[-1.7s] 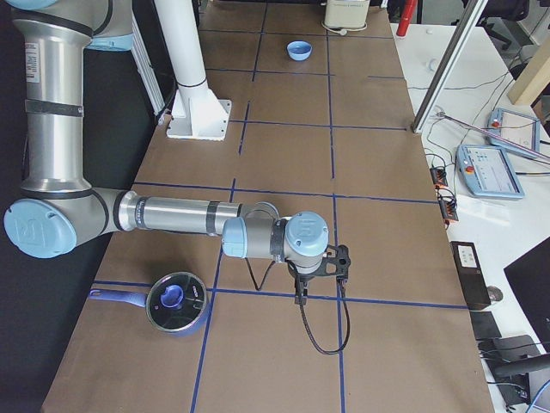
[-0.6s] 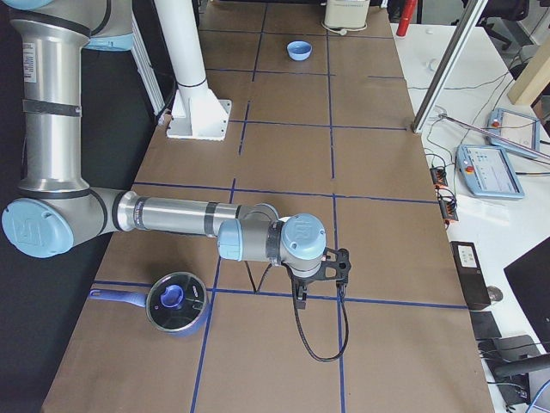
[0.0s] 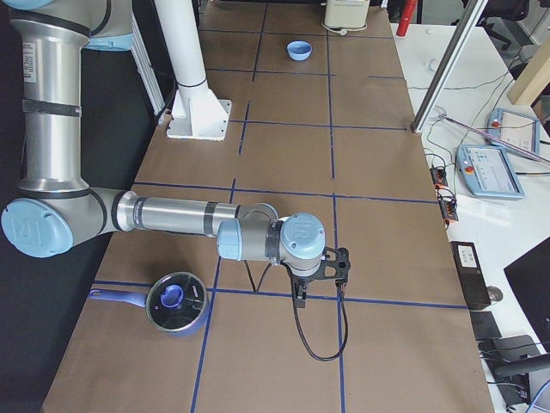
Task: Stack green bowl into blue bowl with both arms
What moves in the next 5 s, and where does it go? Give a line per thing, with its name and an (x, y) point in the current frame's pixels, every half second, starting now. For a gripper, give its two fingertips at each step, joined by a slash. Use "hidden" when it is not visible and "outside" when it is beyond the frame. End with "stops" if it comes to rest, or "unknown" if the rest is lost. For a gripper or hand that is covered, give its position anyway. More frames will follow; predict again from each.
blue bowl: (299, 51) (299, 51) (299, 51) (299, 51) (299, 51) (299, 51) (299, 51) (298, 50) (296, 68) (295, 90) (293, 112)
robot's left gripper: outside outside outside/(312, 2) (306, 19)/(305, 24) (299, 33)/(299, 38) (295, 42)/(295, 47) (295, 46)/(294, 48) (297, 47)/(297, 47) (305, 69)/(305, 69) (294, 97)/(295, 97) (286, 108)/(286, 108)
robot's right gripper: (304, 266)/(301, 298) (306, 262)/(304, 294) (309, 257)/(307, 289) (309, 257)/(308, 288) (310, 254)/(309, 285) (310, 253)/(309, 285) (310, 250)/(309, 282) (311, 246)/(311, 278) stops

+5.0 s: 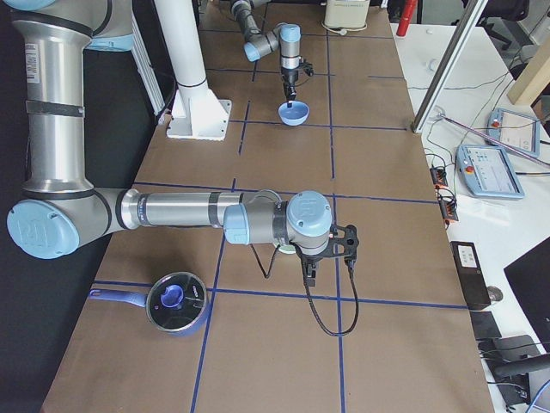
green bowl: (288, 238) (288, 238) (288, 238) (288, 238) (288, 238) (288, 238) (300, 211) (315, 177) (319, 142) (312, 105) (304, 102)
robot's left gripper: (285, 108)/(286, 109) (290, 103)/(292, 106) (304, 70)/(311, 75) (299, 29)/(302, 36) (299, 9)/(300, 17) (300, 7)/(300, 15) (300, 6)/(301, 14) (299, 0)/(298, 8) outside/(300, 4) outside/(303, 5) outside/(309, 2)
robot's right gripper: (313, 246)/(311, 277) (316, 243)/(314, 274) (316, 240)/(313, 270) (310, 234)/(307, 261) (299, 232)/(295, 256) (293, 241)/(288, 264) (291, 248)/(290, 252) (303, 205)/(302, 206) (324, 149)/(324, 150) (313, 116)/(313, 117) (301, 113)/(300, 114)

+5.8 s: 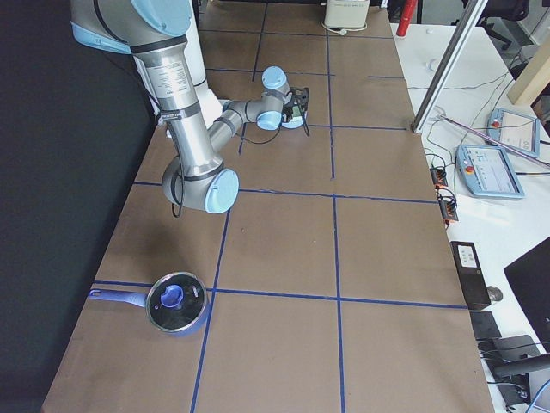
robot's right gripper: (290, 116)/(290, 118) (294, 109)/(292, 126) (308, 113)/(306, 132) (317, 143)/(319, 163) (321, 190)/(327, 213) (317, 254)/(322, 282) (303, 269)/(305, 299) (305, 257)/(303, 287) (306, 259)/(305, 289) (305, 262)/(303, 292) (305, 262)/(302, 292)

